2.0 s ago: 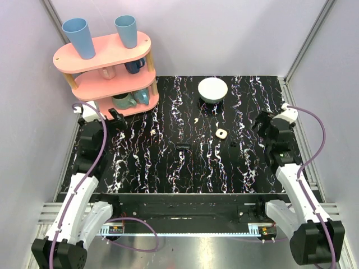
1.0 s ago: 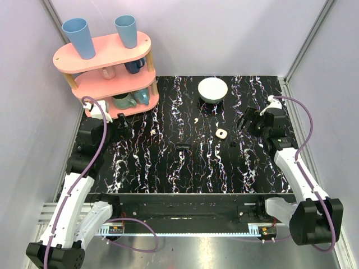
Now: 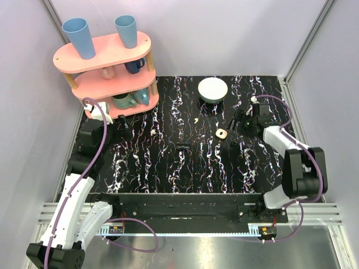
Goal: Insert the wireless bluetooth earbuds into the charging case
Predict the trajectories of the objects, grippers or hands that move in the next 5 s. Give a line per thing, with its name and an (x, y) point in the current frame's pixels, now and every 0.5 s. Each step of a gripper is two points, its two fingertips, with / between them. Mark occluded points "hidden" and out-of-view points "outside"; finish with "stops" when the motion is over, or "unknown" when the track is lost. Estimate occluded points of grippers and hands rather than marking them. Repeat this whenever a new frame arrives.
right gripper: (228, 128)/(235, 136) (223, 128)/(229, 136) (220, 128)/(229, 136) (218, 129)/(227, 136) (213, 131)/(224, 136) (210, 136)/(222, 138) (212, 137)/(222, 139) (212, 138)/(222, 138) (213, 138)/(222, 137) (213, 137)/(221, 135) (211, 136)/(218, 135)

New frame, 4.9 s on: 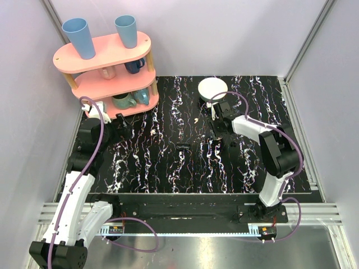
white charging case: (218, 135) (194, 127) (187, 140) (187, 142) (187, 143) (187, 144) (188, 144) (188, 144) (185, 138) (174, 130) (173, 131)
left gripper: (119, 114)/(130, 134) (146, 128)/(151, 134) (163, 131)/(167, 137) (175, 136)/(177, 143) (184, 140)/(185, 147) (186, 141)/(187, 149) (187, 142)/(188, 149) (188, 142)/(188, 149) (184, 138)/(185, 143) (173, 132)/(175, 135) (172, 132)/(176, 136)
right gripper: (214, 138)/(221, 135) (195, 123)/(196, 133) (189, 136)/(187, 145) (188, 138)/(186, 147) (187, 140)/(186, 149) (188, 140)/(186, 149) (188, 140)/(187, 149) (190, 140)/(188, 150) (195, 138)/(191, 152) (183, 134)/(190, 146) (177, 128)/(186, 139)

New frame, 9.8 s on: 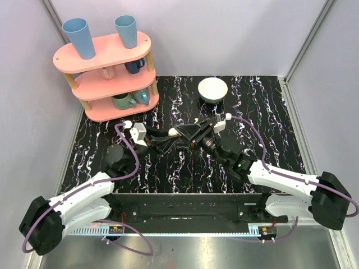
white charging case: (174, 132) (172, 134) (169, 135) (169, 138) (169, 140) (168, 140) (169, 142) (168, 143) (164, 142) (159, 142) (155, 142)
left gripper: (174, 132)/(179, 136) (171, 134)/(175, 138) (167, 135)/(171, 141) (166, 137)/(171, 143) (167, 139)/(171, 146) (167, 140)/(171, 145) (167, 142)/(172, 149) (167, 144)/(172, 150) (163, 144)/(169, 150) (158, 144)/(164, 149) (153, 143)/(160, 149)
right gripper: (175, 127)/(182, 137) (175, 133)/(177, 140) (174, 138)/(173, 143) (174, 140)/(172, 144) (175, 140)/(173, 144) (174, 139)/(172, 143) (171, 136)/(169, 140) (170, 132)/(168, 136) (187, 109)/(193, 117) (189, 110)/(196, 115) (190, 111)/(199, 114)

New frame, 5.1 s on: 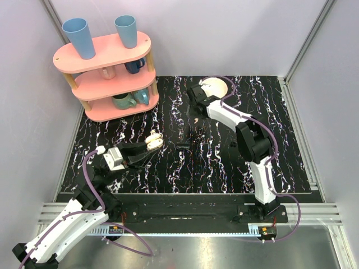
white charging case: (154, 142) (155, 142) (155, 142) (155, 142) (155, 142) (155, 142) (156, 141) (157, 137) (160, 134) (162, 131) (162, 130)
white earbud: (196, 120) (196, 120) (196, 120) (196, 121) (196, 121) (195, 121) hidden hidden hidden (172, 124) (167, 125)
left gripper: (153, 143)/(159, 149) (153, 143)/(160, 149) (153, 143)/(160, 149) (154, 143)/(160, 149) (154, 143)/(160, 149) (154, 143)/(160, 149) (154, 142)/(160, 147) (155, 139)/(161, 144) (158, 136)/(165, 140) (160, 133)/(167, 138) (161, 133)/(167, 137)
right gripper: (190, 113)/(199, 117) (190, 117)/(199, 119) (191, 120)/(199, 121) (192, 120)/(199, 121) (193, 120)/(198, 121) (194, 120)/(197, 121) (195, 119)/(198, 120) (198, 111)/(200, 113) (197, 105)/(198, 107) (180, 117)/(180, 120) (168, 123)/(166, 127)

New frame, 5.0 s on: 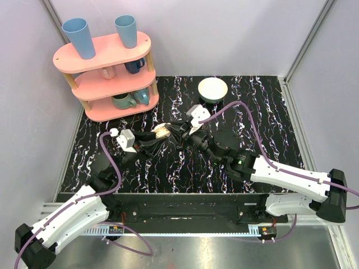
white charging case: (162, 131) (161, 132) (160, 132) (159, 132) (158, 131) (157, 130) (156, 129) (153, 131) (136, 133) (125, 133) (124, 134)
white earbud: (167, 125) (164, 126) (163, 126) (161, 128) (160, 129) (158, 131) (159, 131) (156, 132) (140, 133) (129, 133) (128, 134)
left gripper: (160, 133)/(167, 137) (159, 134)/(167, 138) (159, 134)/(166, 138) (158, 134)/(165, 138) (157, 134)/(164, 138) (155, 133)/(162, 137) (155, 133)/(162, 137) (152, 134)/(158, 138) (135, 137)/(142, 139) (123, 137)/(132, 139) (122, 138)/(131, 140)
right gripper: (167, 123)/(165, 127) (165, 124)/(164, 127) (164, 125)/(162, 128) (162, 126)/(160, 128) (162, 128)/(160, 130) (161, 128)/(158, 131) (169, 120)/(158, 133) (186, 108)/(188, 125) (185, 100)/(182, 118) (168, 99)/(164, 114) (158, 103)/(154, 119)

